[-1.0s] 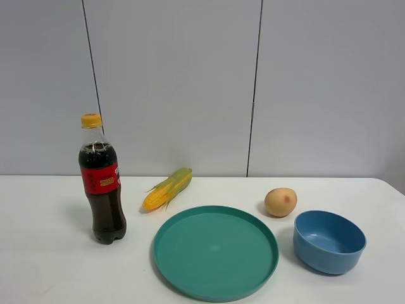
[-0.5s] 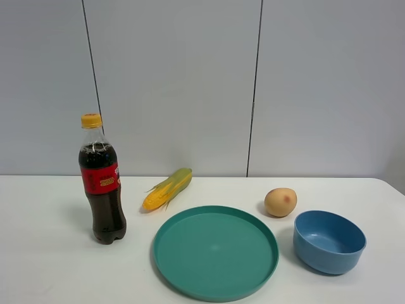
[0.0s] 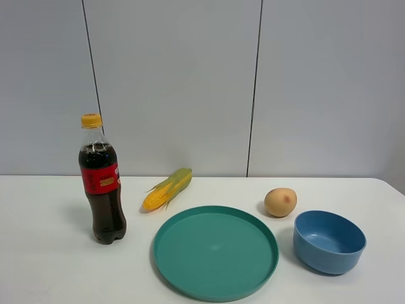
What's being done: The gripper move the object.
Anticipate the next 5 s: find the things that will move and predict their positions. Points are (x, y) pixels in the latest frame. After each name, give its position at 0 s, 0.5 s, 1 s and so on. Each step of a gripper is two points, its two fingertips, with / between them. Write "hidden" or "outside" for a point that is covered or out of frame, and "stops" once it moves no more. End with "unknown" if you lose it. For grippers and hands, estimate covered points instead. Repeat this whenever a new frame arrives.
tan potato with brown spots: (280, 202) (280, 202) (280, 202) (280, 202) (280, 202) (280, 202) (280, 202) (214, 151) (127, 84) (55, 79) (43, 184)
black robot gripper: outside outside outside outside (259, 194)/(304, 191) (265, 198)/(298, 194) (271, 202)/(293, 197) (206, 154)/(225, 148) (119, 90)/(138, 82) (47, 87)/(67, 77) (23, 198)/(47, 187)

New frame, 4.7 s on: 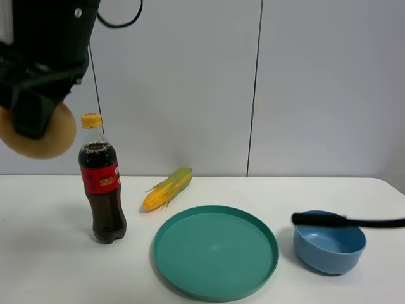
tan potato with brown spots: (36, 125) (48, 230) (66, 254) (76, 267) (77, 274) (78, 277) stops
black robot gripper: (28, 136)/(48, 123) (19, 246)/(47, 237) (54, 277)/(68, 254) (63, 262)/(74, 234) (46, 209)/(63, 186) (36, 179)/(57, 158) outside outside outside outside outside

